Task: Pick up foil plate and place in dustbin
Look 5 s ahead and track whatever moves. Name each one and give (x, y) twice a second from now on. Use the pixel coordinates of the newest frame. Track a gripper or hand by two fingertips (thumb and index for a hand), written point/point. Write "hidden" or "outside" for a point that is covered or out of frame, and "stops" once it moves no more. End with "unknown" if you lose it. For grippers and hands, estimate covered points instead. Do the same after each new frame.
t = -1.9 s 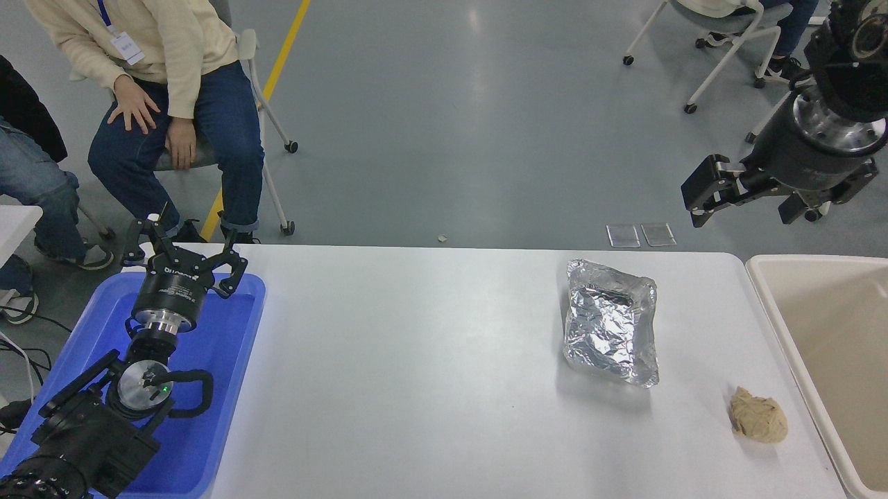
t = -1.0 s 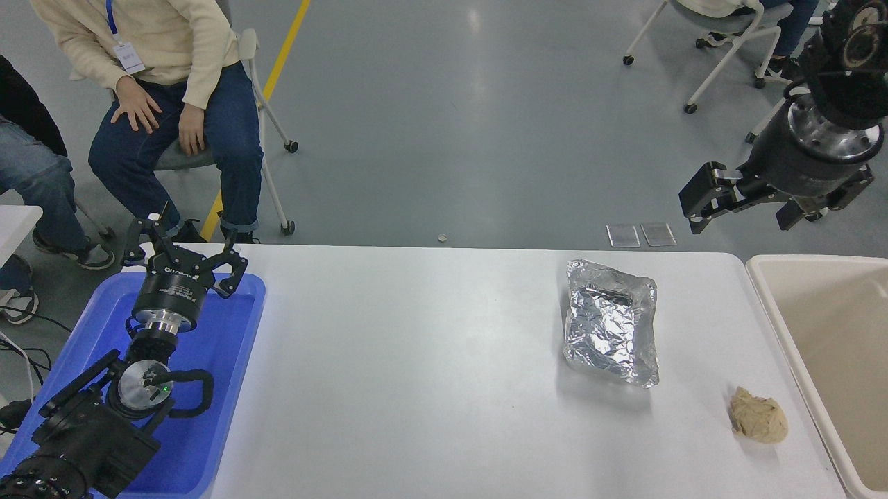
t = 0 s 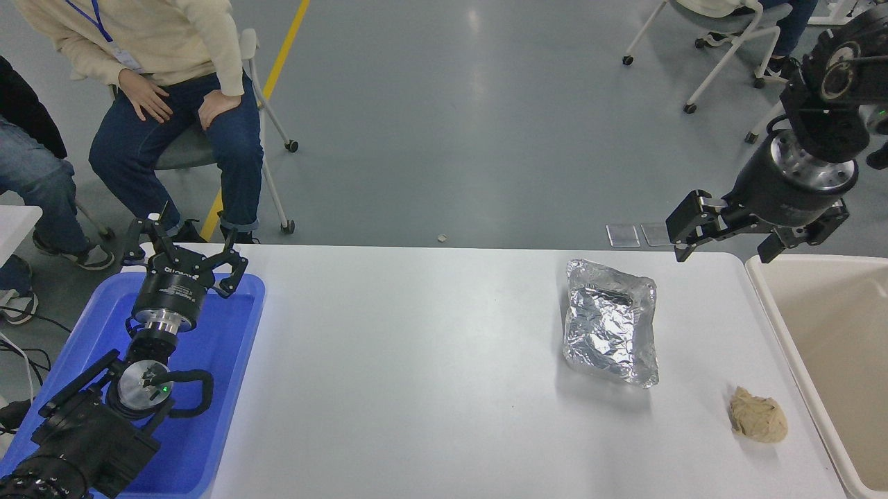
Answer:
crumpled foil plate: (610, 323) (610, 323) (610, 323) (610, 323) (610, 323) (610, 323) (603, 325) (601, 335) (592, 273) (605, 190) (637, 157)
robot's right gripper: (685, 252)/(763, 255) (660, 273)/(732, 280) (643, 284)/(707, 293) (643, 300)/(701, 313) (635, 323)/(684, 337) (641, 339)/(652, 343) (636, 343)/(636, 343) (639, 349)/(639, 349) (637, 281)/(637, 281) (651, 200)/(651, 200) (680, 165)/(680, 165)

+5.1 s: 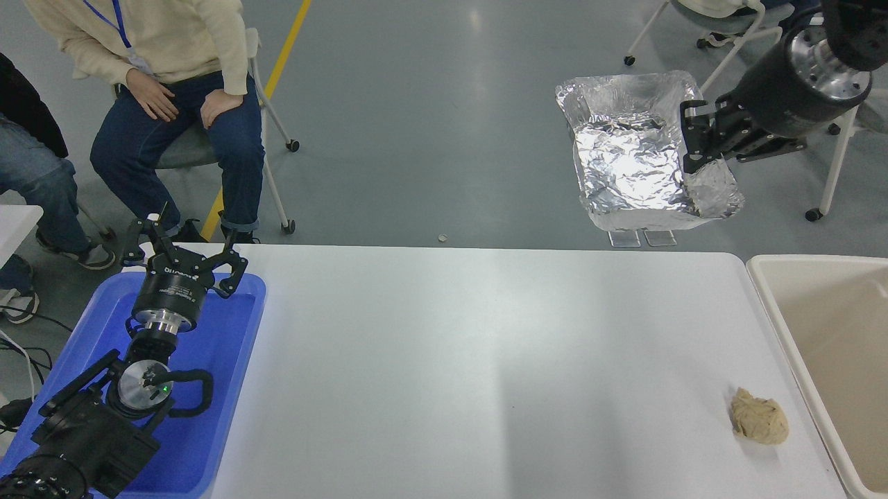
crumpled foil plate: (644, 151) (818, 161) hidden (885, 356) (881, 345) (878, 340) (869, 363) hidden hidden hidden hidden
right hand: (203, 108)/(207, 129) (201, 108)/(205, 129) (200, 109)/(204, 130) (200, 109)/(204, 130) (202, 109)/(206, 130) (201, 109)/(206, 130) (201, 109)/(205, 130) (202, 109)/(206, 130) (201, 109)/(205, 130) (200, 109)/(204, 130) (177, 103)/(176, 122)
robot's right gripper: (695, 164)/(695, 164) outside outside outside outside outside outside outside outside (824, 348)/outside (727, 333)/(802, 349)

